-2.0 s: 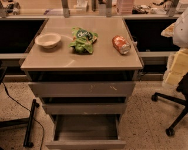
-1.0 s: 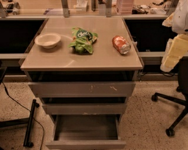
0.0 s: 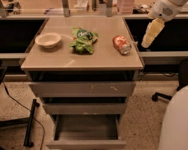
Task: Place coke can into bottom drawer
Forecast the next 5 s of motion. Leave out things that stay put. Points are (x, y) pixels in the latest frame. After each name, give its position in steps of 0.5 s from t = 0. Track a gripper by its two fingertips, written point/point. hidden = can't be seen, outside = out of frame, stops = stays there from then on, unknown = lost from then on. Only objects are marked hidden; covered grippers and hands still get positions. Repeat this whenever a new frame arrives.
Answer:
robot gripper: (145, 46)/(148, 16) (141, 45)/(147, 16) (134, 49)/(143, 22) (125, 51)/(135, 26) (117, 54)/(126, 30) (112, 55)/(122, 32) (113, 52)/(124, 30) (113, 51)/(123, 31) (112, 53)/(123, 33) (113, 54)/(124, 36) (114, 54)/(123, 38)

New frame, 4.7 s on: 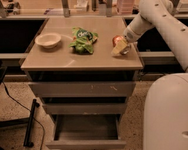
red coke can: (121, 45) (120, 45) (119, 45) (122, 46) (130, 48) (131, 52) (132, 57) (132, 64) (129, 78) (124, 88) (120, 96)
robot gripper: (113, 55)/(124, 37) (115, 53)/(123, 39) (116, 52)/(121, 42) (119, 53)/(124, 43) (128, 55)/(133, 44) (129, 60)/(134, 48) (131, 65)/(135, 53) (130, 73)/(135, 60) (128, 88)/(132, 75) (123, 98)/(127, 85) (118, 105)/(122, 94)

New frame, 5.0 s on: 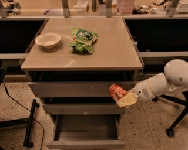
red coke can: (120, 96) (116, 104) (114, 108) (113, 110) (112, 114) (111, 118) (110, 123) (109, 124) (105, 125) (104, 127) (103, 128)
robot gripper: (118, 105)/(122, 94) (113, 112)/(117, 103) (111, 115)/(115, 107) (109, 116)/(114, 108) (108, 119)/(112, 112) (107, 123)/(111, 116) (106, 127)/(109, 120) (104, 128)/(108, 121) (101, 128)/(104, 122) (99, 129)/(102, 124) (98, 130)/(102, 125)

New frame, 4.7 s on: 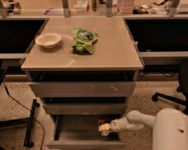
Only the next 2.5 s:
red coke can: (103, 127) (103, 129) (103, 130) (102, 131) stops

